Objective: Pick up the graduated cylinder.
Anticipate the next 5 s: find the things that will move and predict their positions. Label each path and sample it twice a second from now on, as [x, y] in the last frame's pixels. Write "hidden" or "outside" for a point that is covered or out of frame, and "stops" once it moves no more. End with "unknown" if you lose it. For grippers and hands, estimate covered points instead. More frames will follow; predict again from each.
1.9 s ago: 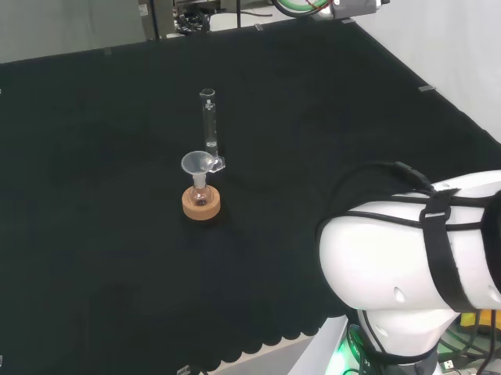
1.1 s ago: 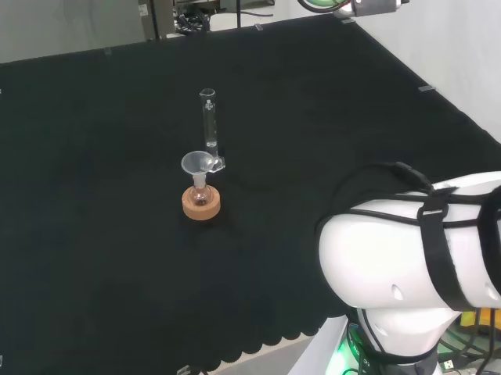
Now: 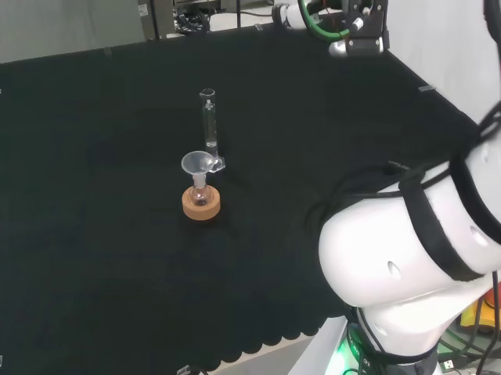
robot's hand: outside [277, 39] [259, 58] [233, 66] [251, 88] [247, 103] [240, 112] [233, 116] [221, 116] [214, 117] [210, 121]

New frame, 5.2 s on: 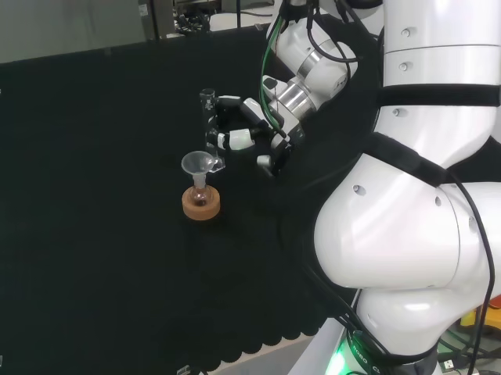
glass graduated cylinder: [211, 131] [211, 131] [211, 131] [211, 131] [211, 131] [211, 131] [211, 131] [212, 131] [212, 131] [217, 128] [222, 122]

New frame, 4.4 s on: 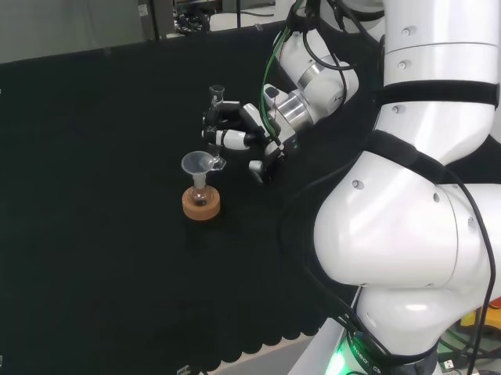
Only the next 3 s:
glass graduated cylinder: [216, 129] [221, 123] [226, 117] [235, 112] [254, 115] [265, 122] [268, 127]
robot's hand: [206, 126] [202, 121] [207, 114] [223, 111] [242, 116] [252, 125] [256, 132]

